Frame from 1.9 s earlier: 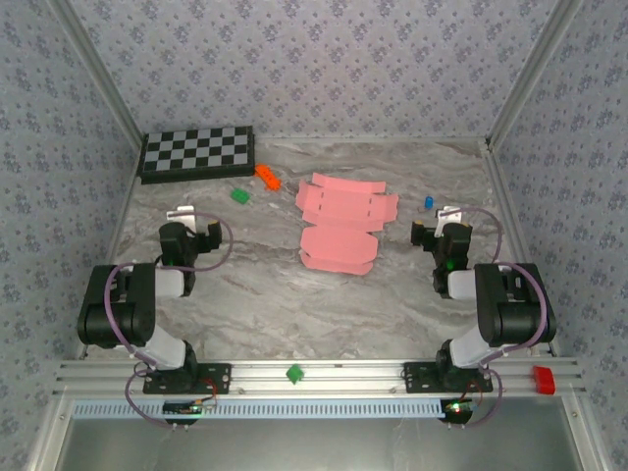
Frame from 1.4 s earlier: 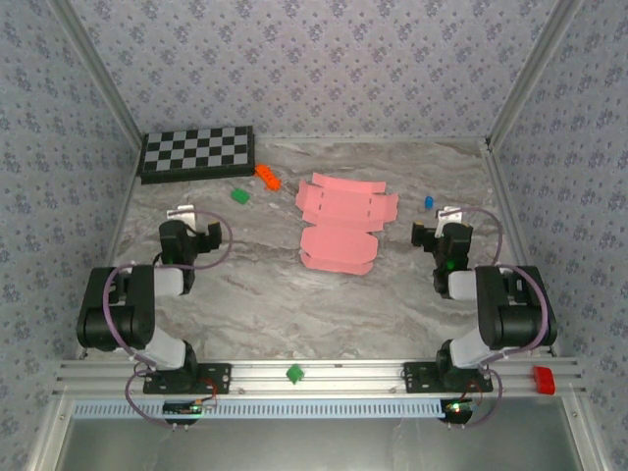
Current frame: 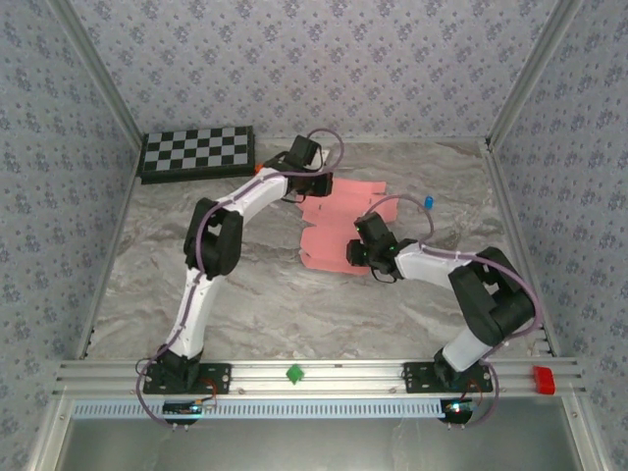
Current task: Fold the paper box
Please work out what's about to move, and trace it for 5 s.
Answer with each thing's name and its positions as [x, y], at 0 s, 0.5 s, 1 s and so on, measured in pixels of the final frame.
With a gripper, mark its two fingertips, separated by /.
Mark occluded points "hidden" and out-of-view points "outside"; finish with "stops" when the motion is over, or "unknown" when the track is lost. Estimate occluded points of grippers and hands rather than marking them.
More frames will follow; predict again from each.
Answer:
pink paper box: [343, 222] [342, 223] [338, 232] [334, 242] [330, 244] [329, 245] [324, 251] [319, 259] [315, 265] stops
robot's left gripper: [328, 189]/[328, 189] [323, 204]/[323, 204] [309, 224]/[309, 224] [310, 254]/[310, 254] [308, 216]/[309, 216] [302, 229]/[302, 229] [300, 226]/[301, 226] [300, 231]/[309, 232] [275, 224]/[292, 221] [263, 233]/[283, 228] [259, 237]/[280, 232]
robot's right gripper: [352, 251]/[360, 252] [350, 252]/[354, 253] [358, 257]/[362, 258] [366, 250]/[370, 250] [364, 250]/[368, 250] [364, 262]/[366, 262] [343, 277]/[346, 277] [327, 284]/[329, 283] [328, 258]/[329, 258] [325, 267]/[325, 267] [322, 267]/[322, 267]

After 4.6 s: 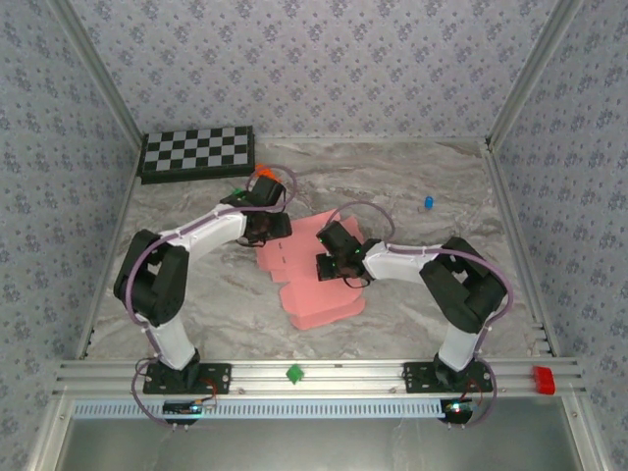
robot's left gripper: [262, 234]/[282, 230] [260, 236]/[280, 231] [264, 226]/[281, 223] [278, 222]/[293, 221] [284, 226]/[299, 224] [273, 214]/[290, 213] [246, 242]/[265, 240] [253, 268]/[270, 263] [259, 267]/[275, 262] [270, 263]/[284, 260] [277, 257]/[289, 255]

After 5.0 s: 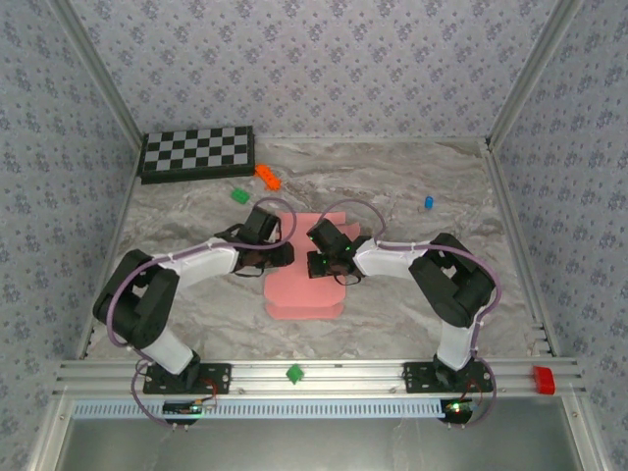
pink paper box: [305, 263] [305, 263] [307, 264] [308, 264] [308, 264] [314, 263] stops
robot's left gripper: [277, 257]/[289, 255] [282, 259]/[293, 258] [277, 247]/[289, 247] [287, 266]/[287, 266] [287, 278]/[287, 278] [286, 266]/[286, 266] [289, 257]/[292, 257] [305, 258]/[305, 258] stops
robot's right gripper: [316, 266]/[316, 266] [316, 266]/[316, 266] [321, 258]/[321, 258] [323, 238]/[323, 238] [325, 243]/[325, 243] [338, 256]/[339, 256] [341, 237]/[353, 236] [358, 225]/[374, 224] [352, 227]/[366, 226] [353, 230]/[366, 229] [352, 232]/[362, 232]

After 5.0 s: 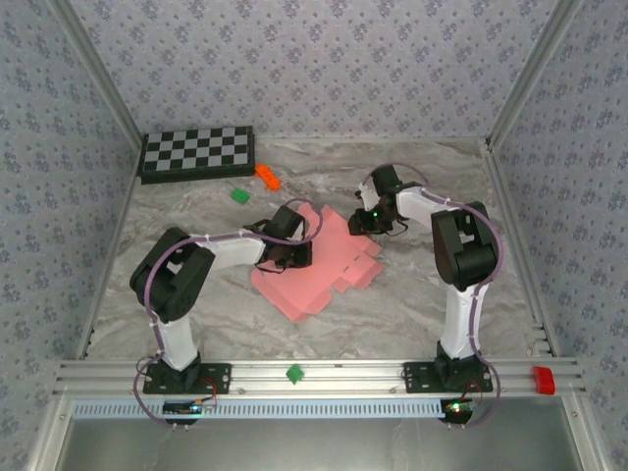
pink paper box: [318, 261] [318, 260] [320, 257] [324, 247] stops
robot's left gripper: [308, 261]/[308, 261] [308, 261]/[308, 261] [309, 260]/[309, 260] [292, 252]/[304, 251] [282, 266]/[289, 265] [286, 265]/[287, 265] [292, 265]/[292, 265] [296, 264]/[296, 264] [299, 262]/[299, 262] [302, 258]/[302, 258] [297, 259]/[301, 258]
robot's right gripper: [352, 232]/[362, 232] [353, 231]/[358, 231] [353, 226]/[354, 226] [356, 214]/[356, 214] [354, 206]/[354, 205] [347, 209]/[348, 209] [340, 210]/[340, 210] [337, 213]/[337, 213] stops

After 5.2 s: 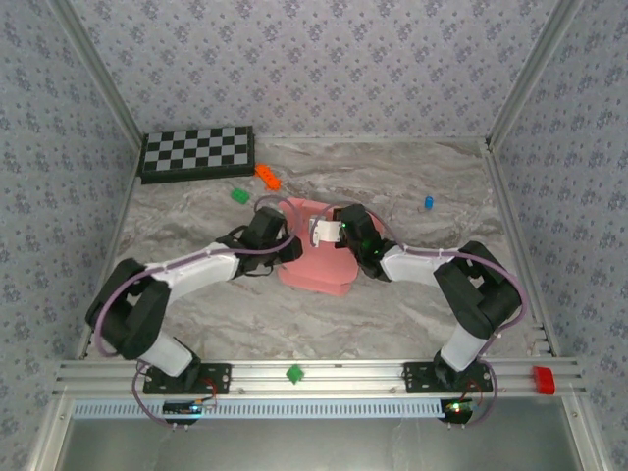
robot's left gripper: [288, 249]/[297, 247] [237, 226]/[251, 222] [249, 217]/[265, 214] [259, 219]/[275, 216] [270, 222]/[283, 221] [282, 224]/[293, 225] [287, 222]/[296, 223] [294, 223]/[303, 225] [294, 227]/[304, 230] stops

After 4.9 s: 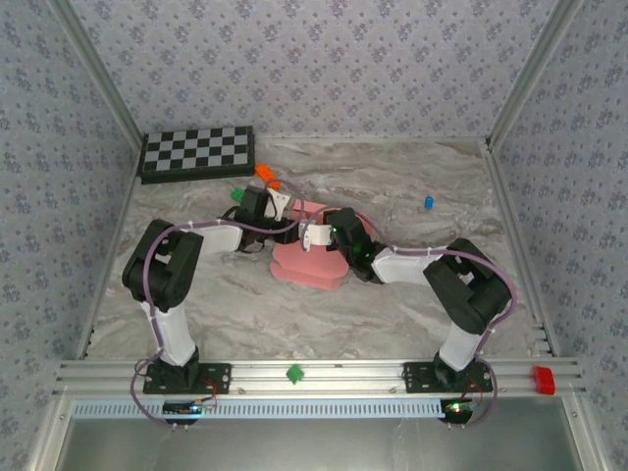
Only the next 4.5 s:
robot's left gripper: [289, 227]/[300, 230] [289, 222]/[299, 224] [291, 220]/[299, 221] [290, 217]/[297, 219] [291, 216]/[299, 217] [292, 214]/[298, 215] [294, 214]/[295, 214] [291, 215]/[291, 215] [283, 217]/[283, 217] [279, 230]/[279, 230]
robot's right gripper: [327, 215]/[327, 214] [325, 216]/[325, 215] [324, 216]/[324, 216] [324, 213]/[324, 213] [324, 213]/[325, 213] [324, 212]/[324, 212] [323, 210]/[323, 210] [321, 218]/[325, 199] [330, 199]/[350, 179] [353, 187]/[375, 182]

